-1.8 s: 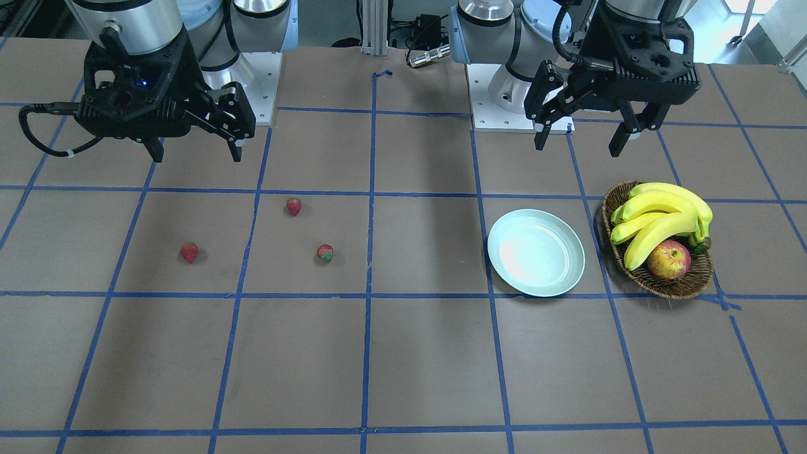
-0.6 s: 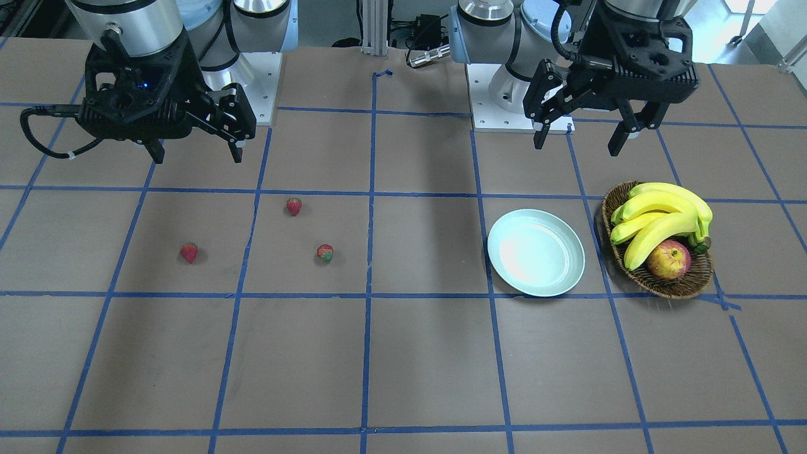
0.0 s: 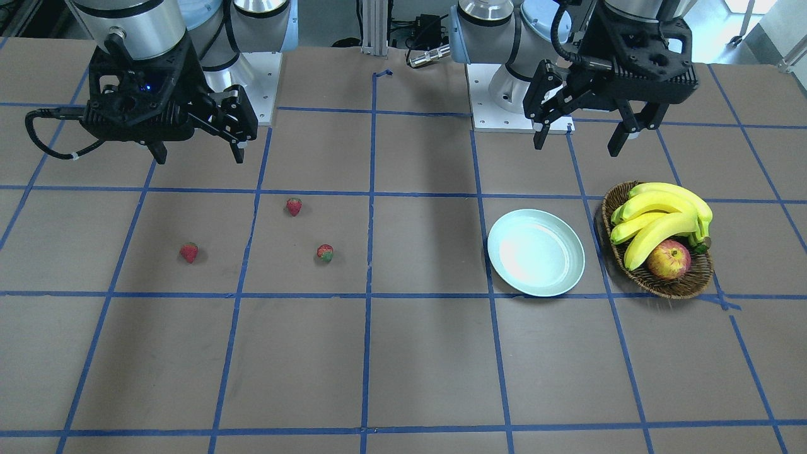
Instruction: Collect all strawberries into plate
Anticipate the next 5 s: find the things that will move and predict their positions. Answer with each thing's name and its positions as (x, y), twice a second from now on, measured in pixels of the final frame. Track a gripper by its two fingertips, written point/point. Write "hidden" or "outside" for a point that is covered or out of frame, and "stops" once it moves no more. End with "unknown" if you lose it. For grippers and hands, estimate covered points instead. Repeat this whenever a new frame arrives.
strawberry with green top: (324, 253) (324, 253) (324, 253) (324, 253) hidden hidden hidden hidden hidden hidden (419, 257)
robot's right gripper: (239, 159)/(167, 160) (241, 164)/(171, 164) (244, 175)/(175, 176) (288, 225)/(228, 230) (335, 248)/(287, 257) (340, 253)/(300, 261) (341, 253)/(313, 259) (348, 257)/(333, 261) (418, 255)/(403, 259) (434, 248)/(399, 257) (361, 240)/(314, 245)

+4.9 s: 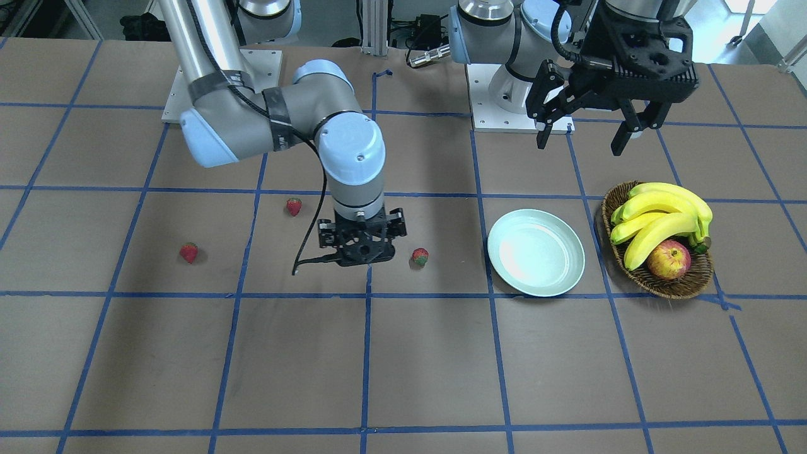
red strawberry: (294, 206) hidden hidden hidden hidden hidden hidden (316, 248) (327, 248) (360, 253) (377, 256)
robot's left gripper: (611, 152)/(543, 147) (603, 154)/(536, 149) (565, 189)/(504, 187) (498, 226)/(447, 229) (465, 238)/(420, 242) (448, 247)/(407, 252) (442, 252)/(405, 256) (428, 256)/(406, 258) (429, 262)/(414, 261) (487, 275)/(471, 276) (536, 270)/(521, 270)
robot's right gripper: (391, 243)/(345, 250) (318, 229)/(272, 231) (311, 215)/(274, 216) (303, 209)/(286, 210) (302, 218)/(287, 219) (305, 244)/(289, 245) (317, 250)/(301, 250) (328, 250)/(313, 249) (339, 249)/(324, 249) (369, 253)/(354, 253) (415, 257)/(400, 258)

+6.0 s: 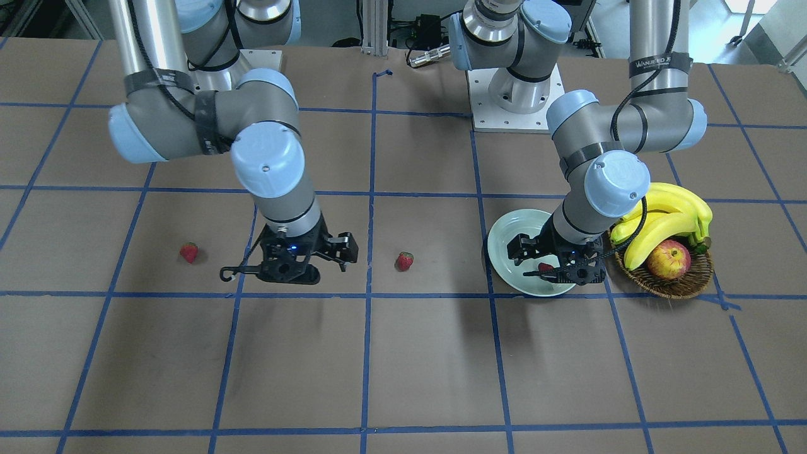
red strawberry: (403, 261) (403, 261) (403, 261) (403, 261) (409, 261) (459, 264) (508, 266) (541, 255) hidden hidden hidden
red strawberry: (189, 252) hidden hidden hidden hidden hidden hidden hidden hidden hidden (391, 269)
robot's left gripper: (560, 263)/(517, 263) (508, 271)/(463, 267) (450, 263)/(406, 261) (424, 263)/(387, 261) (411, 263)/(391, 262) (426, 269)/(412, 268) (510, 269)/(495, 269) (553, 252)/(538, 252) (572, 250)/(545, 251) (588, 248)/(545, 251) (549, 255)/(504, 260)
robot's right gripper: (341, 268)/(294, 265) (244, 272)/(194, 270) (213, 264)/(166, 265) (211, 263)/(170, 265) (203, 262)/(187, 263) (198, 263)/(186, 263) (239, 274)/(227, 274) (347, 278)/(337, 278) (402, 276)/(391, 276) (408, 267)/(375, 268) (356, 239)/(303, 236)

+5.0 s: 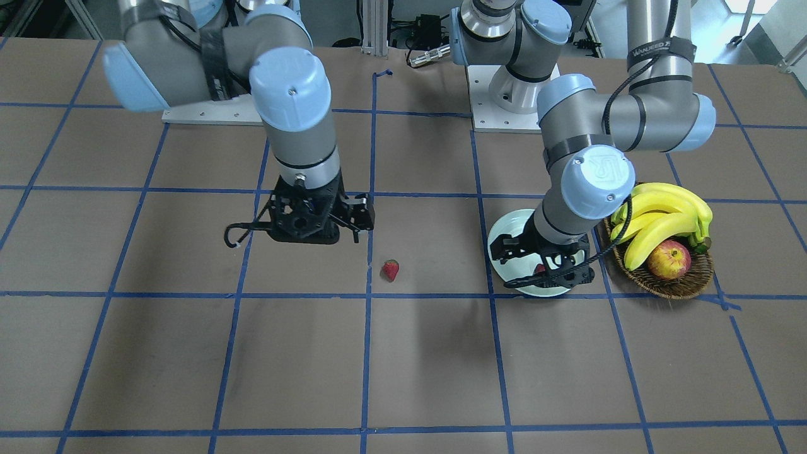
red strawberry: (391, 269) hidden hidden hidden hidden hidden (532, 251) hidden hidden hidden hidden
robot's left gripper: (550, 255)/(504, 260) (472, 266)/(428, 273) (424, 273)/(382, 280) (412, 271)/(379, 275) (404, 270)/(390, 271) (456, 273)/(440, 273) (528, 257)/(513, 256) (549, 249)/(524, 249) (564, 243)/(517, 244) (561, 204)/(501, 204) (613, 170)/(544, 173)
robot's right gripper: (357, 239)/(304, 236) (278, 187)/(212, 182) (217, 171)/(145, 165) (209, 168)/(135, 160) (214, 158)/(138, 152) (235, 155)/(161, 151) (242, 157)/(169, 154) (243, 157)/(170, 155) stops

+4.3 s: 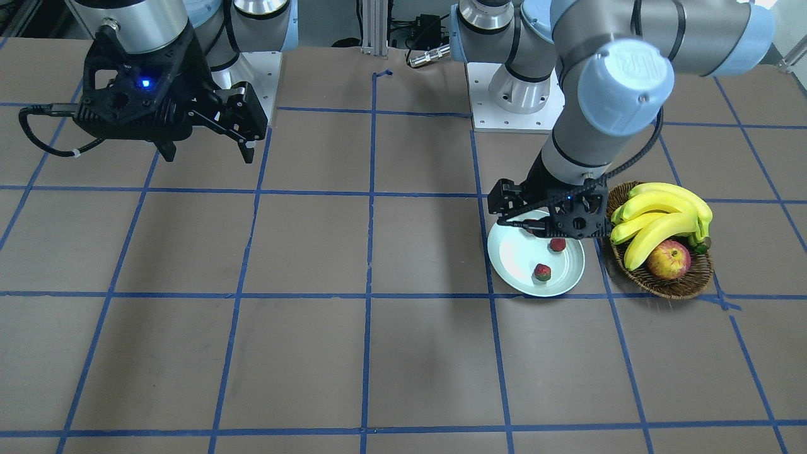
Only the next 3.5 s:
robot's left gripper: (560, 221)/(506, 222) (590, 180)/(521, 182) (631, 156)/(563, 161) (632, 168)/(567, 174) (627, 173)/(562, 177) stops

